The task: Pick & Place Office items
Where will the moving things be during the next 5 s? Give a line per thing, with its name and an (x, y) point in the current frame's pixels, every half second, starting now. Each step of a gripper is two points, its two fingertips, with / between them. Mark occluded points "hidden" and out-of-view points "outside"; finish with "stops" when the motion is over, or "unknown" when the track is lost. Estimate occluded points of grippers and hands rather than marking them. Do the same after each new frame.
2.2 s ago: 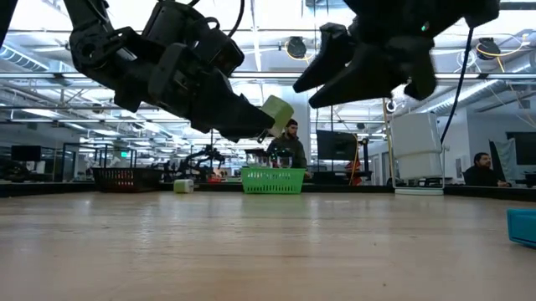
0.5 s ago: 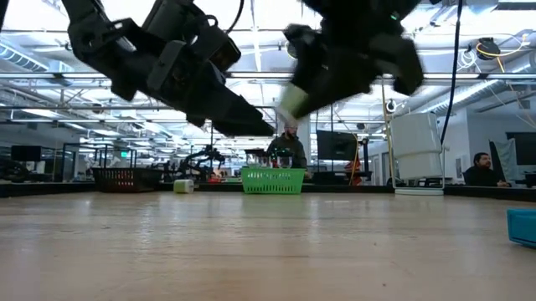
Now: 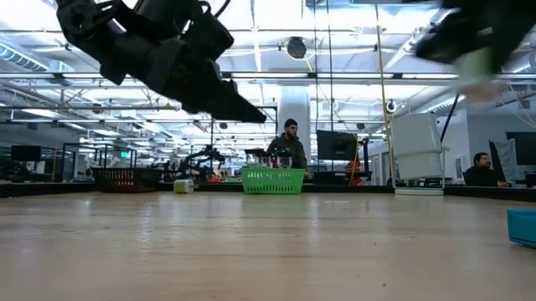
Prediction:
robot's left gripper: (267, 115)/(259, 110) (260, 130)/(255, 128) (259, 130)/(254, 128) (255, 130)/(249, 127) (259, 123)/(256, 122) (270, 103)/(269, 103) (257, 102)/(257, 102) (121, 65)/(120, 64) outside outside outside
robot's right gripper: (478, 73)/(457, 88) outside outside outside outside (406, 106)/(406, 106) (370, 86)/(370, 86) (345, 104)/(345, 104) (334, 117)/(334, 117) stops

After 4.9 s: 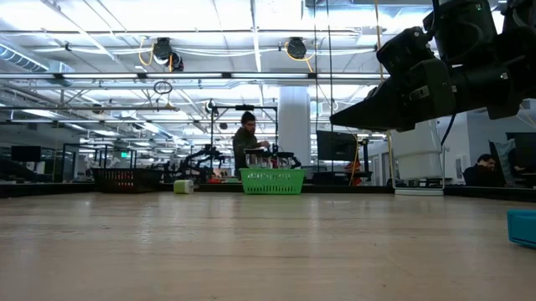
red sand hourglass: hidden hidden hidden hidden hidden hidden hidden hidden (115, 84) (199, 112) (266, 150)
robot's left gripper: outside outside outside outside outside outside outside outside outside (234, 97)/(239, 91) (260, 149)/(266, 149)

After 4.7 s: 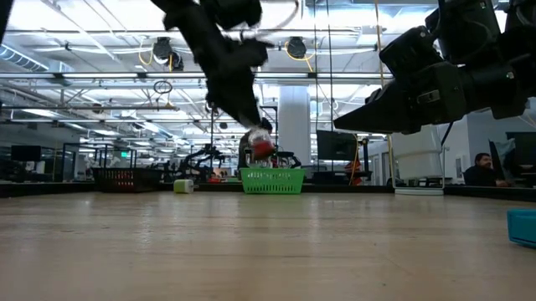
red sand hourglass: (255, 130) (273, 163) (273, 159) (273, 155) (272, 166) stops
robot's left gripper: (252, 124)/(258, 120) (270, 158)/(277, 157) (273, 159)/(282, 158) (271, 133)/(279, 130) (261, 138)/(264, 139) (244, 83)/(244, 83) (202, 108)/(202, 108) (193, 114)/(193, 114) stops
robot's right gripper: (338, 122)/(338, 122) (340, 126)/(340, 126) (340, 126)/(340, 126) (340, 127)/(340, 127) (340, 127)/(340, 127) (336, 124)/(336, 124) (324, 134)/(324, 134) (297, 113)/(303, 116) (281, 123)/(299, 127) (267, 149)/(286, 149) (267, 158)/(280, 158)

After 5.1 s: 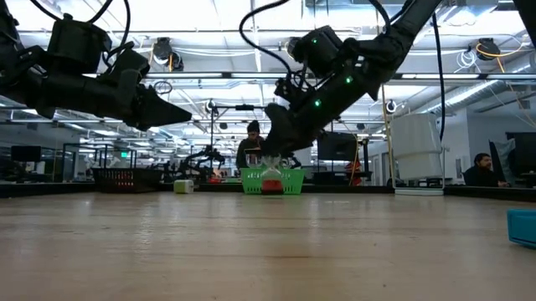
red sand hourglass: (271, 167) (276, 137) (278, 145) (280, 157) (283, 166) (288, 168) (282, 169) stops
robot's right gripper: (266, 155)/(277, 156) (268, 123)/(277, 125) (279, 130)/(289, 132) (281, 141)/(291, 142) (281, 150)/(292, 152) (280, 140)/(296, 142) (297, 139)/(302, 139) (291, 140)/(292, 140) (284, 142)/(285, 142) (285, 144)/(285, 144) (292, 117)/(293, 117)

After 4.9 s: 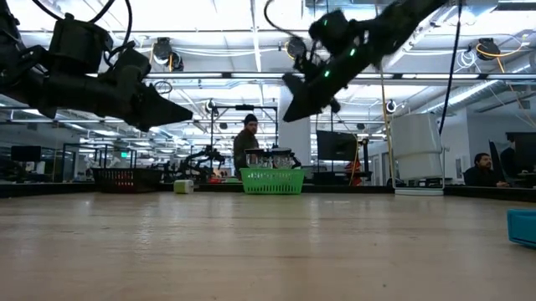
flat teal box: (528, 227) (528, 227) (528, 227) (528, 227) (533, 220) (524, 214) (521, 212) (516, 205) (320, 142) (268, 93) (261, 64)
robot's left gripper: (194, 116)/(194, 115) (191, 101)/(190, 100) (191, 104)/(191, 103) (191, 109)/(190, 109) (190, 111)/(190, 111) (190, 112)/(189, 111) (190, 112)/(189, 111) (190, 114)/(189, 111) (228, 112)/(228, 103) (241, 100)/(237, 85) (263, 51)/(253, 28)
robot's right gripper: (285, 119)/(287, 120) (381, 113)/(381, 113) outside outside outside outside outside outside (341, 155)/(347, 149) (270, 116)/(277, 119) (261, 81)/(266, 89)

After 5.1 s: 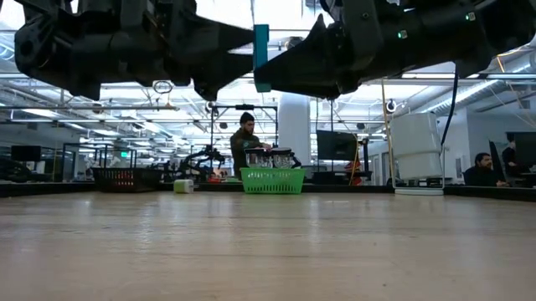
flat teal box: (262, 59) (261, 62) (262, 60) (255, 58) (208, 87) (160, 117) (131, 146) (129, 175) hidden hidden hidden
robot's left gripper: (263, 54)/(253, 31) (282, 61)/(279, 37) (287, 52)/(284, 34) (280, 51)/(279, 37) (218, 75)/(223, 71) (150, 123)/(160, 123) (135, 154)/(145, 156) (128, 166)/(142, 169) (139, 150)/(149, 153) (171, 146)/(171, 146) (177, 166)/(181, 167)
robot's right gripper: (261, 79)/(265, 87) (261, 82)/(264, 89) (261, 81)/(264, 89) (265, 99)/(274, 104) (282, 135)/(286, 132) (284, 134)/(284, 134) (284, 134)/(284, 134) (284, 134)/(284, 134) (282, 131)/(282, 131) stops

